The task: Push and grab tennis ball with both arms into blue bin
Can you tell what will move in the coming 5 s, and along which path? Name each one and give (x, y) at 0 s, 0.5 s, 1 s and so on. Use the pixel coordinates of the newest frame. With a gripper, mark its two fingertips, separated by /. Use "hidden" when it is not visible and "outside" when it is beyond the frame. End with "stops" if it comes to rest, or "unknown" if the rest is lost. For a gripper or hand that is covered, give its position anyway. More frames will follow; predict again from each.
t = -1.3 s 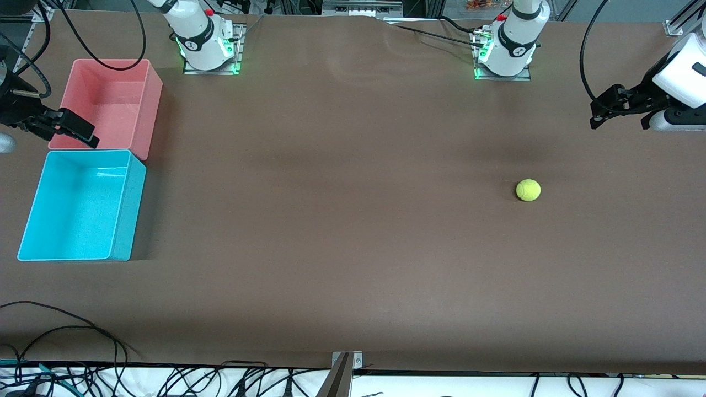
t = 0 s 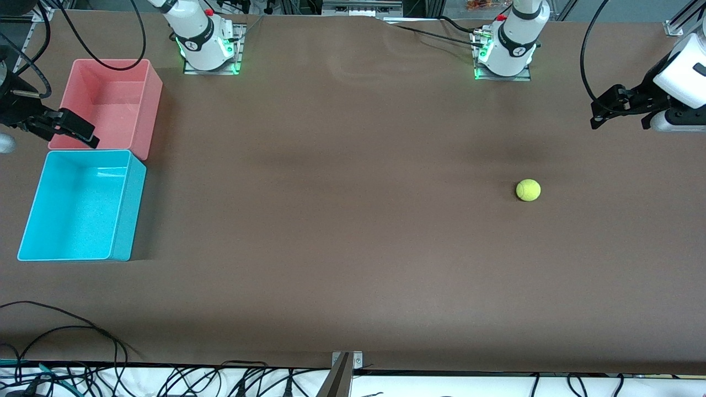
robot's left gripper: (595, 124)/(641, 124) (595, 124)/(641, 124) (595, 124)/(641, 124) (595, 124)/(641, 124) (595, 124)/(641, 124) (595, 124)/(641, 124) (601, 129)/(647, 127) (597, 131)/(641, 129) (590, 149)/(631, 147) (580, 157)/(619, 155) (578, 170)/(615, 167)

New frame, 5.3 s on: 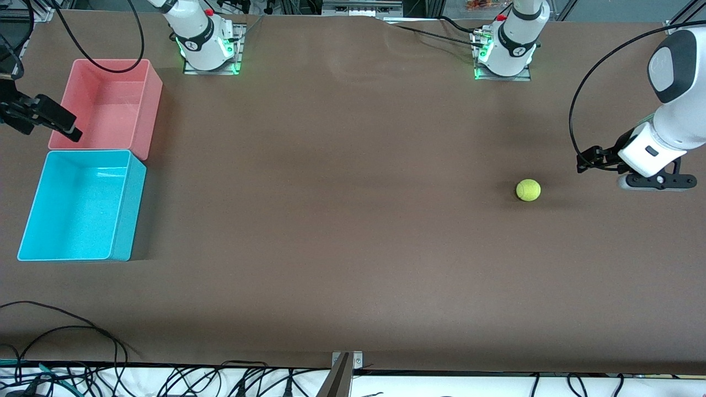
robot's left gripper: (580, 168)/(616, 169) (589, 164)/(603, 170) (603, 176)/(603, 176) (590, 176)/(590, 176) (574, 180)/(574, 180) (564, 191)/(564, 191) (556, 195)/(556, 195) (549, 196)/(549, 196) (547, 198)/(547, 198) (546, 199)/(546, 199) (537, 199)/(538, 199)

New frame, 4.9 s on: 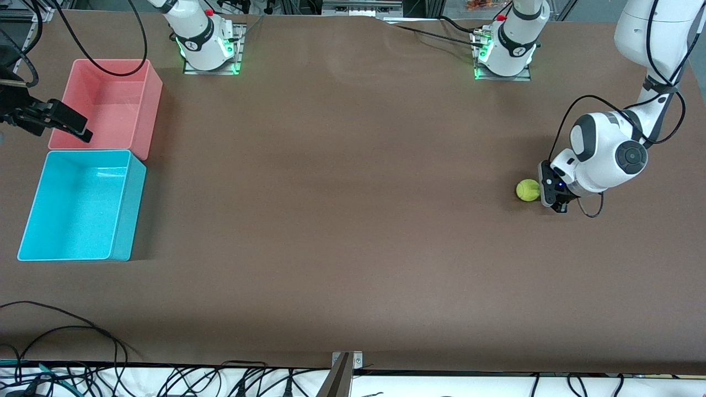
yellow tennis ball: (528, 190) (485, 179) (429, 163) (382, 146) (347, 129) (330, 115) (319, 103) (317, 98) hidden hidden hidden
robot's left gripper: (543, 198)/(543, 199) (487, 197)/(487, 197) (490, 203)/(491, 203) (499, 205)/(499, 205) (513, 203)/(519, 212) (523, 187)/(541, 213) (538, 172)/(557, 199) stops
robot's right gripper: (43, 132)/(88, 138) (44, 132)/(88, 138) (44, 132)/(88, 138) (88, 139)/(130, 143) (166, 145)/(204, 152) (222, 150)/(256, 152) (267, 134)/(298, 131) (289, 119)/(318, 110) (299, 111)/(326, 101) (308, 103)/(333, 93) (305, 104)/(329, 95)

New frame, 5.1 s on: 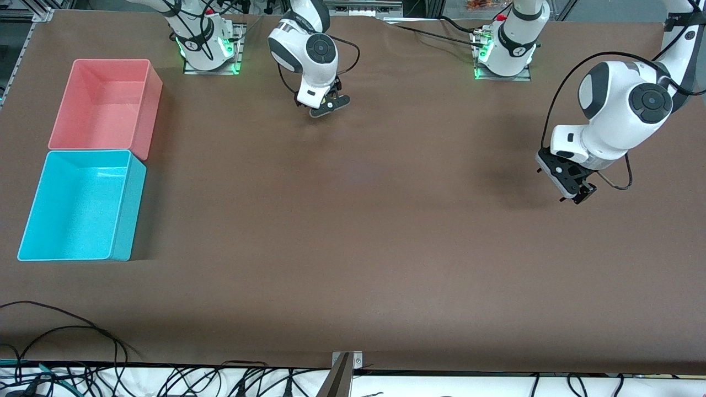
yellow tennis ball: hidden hidden hidden hidden (200, 170) (131, 165) (82, 160) (73, 174) (75, 187) (81, 189) (83, 189)
robot's left gripper: (542, 171)/(563, 198) (542, 171)/(563, 198) (550, 172)/(572, 199) (577, 159)/(605, 188) (595, 130)/(633, 154) (599, 113)/(644, 128) (587, 111)/(632, 119) (596, 117)/(640, 121) (596, 125)/(641, 127) stops
robot's right gripper: (305, 104)/(329, 94) (310, 102)/(326, 95) (304, 114)/(321, 108) (277, 137)/(297, 132) (195, 168)/(219, 164) (117, 166)/(142, 161) (70, 162)/(94, 156) (61, 168)/(84, 162) (65, 192)/(85, 185) (71, 192)/(90, 184) (74, 192)/(93, 184)

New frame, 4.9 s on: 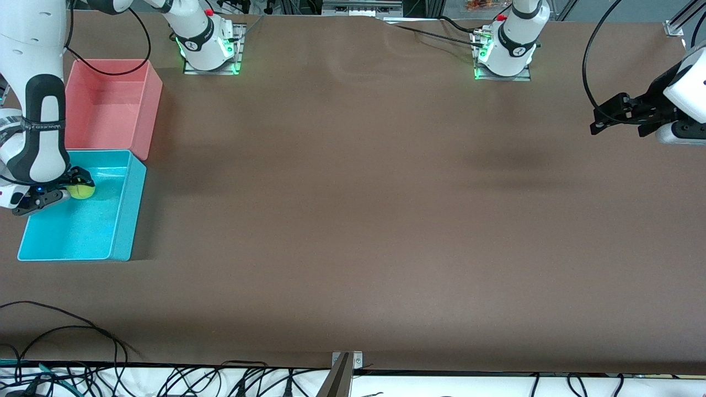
robot's right gripper: (72, 192)/(91, 184) (77, 193)/(96, 185) (70, 196)/(97, 184) (64, 199)/(91, 187) (44, 201)/(72, 187) (42, 218)/(75, 200) (45, 218)/(79, 200) (37, 204)/(76, 186) (55, 157)/(102, 147) (41, 153)/(87, 147) (33, 119)/(82, 117)

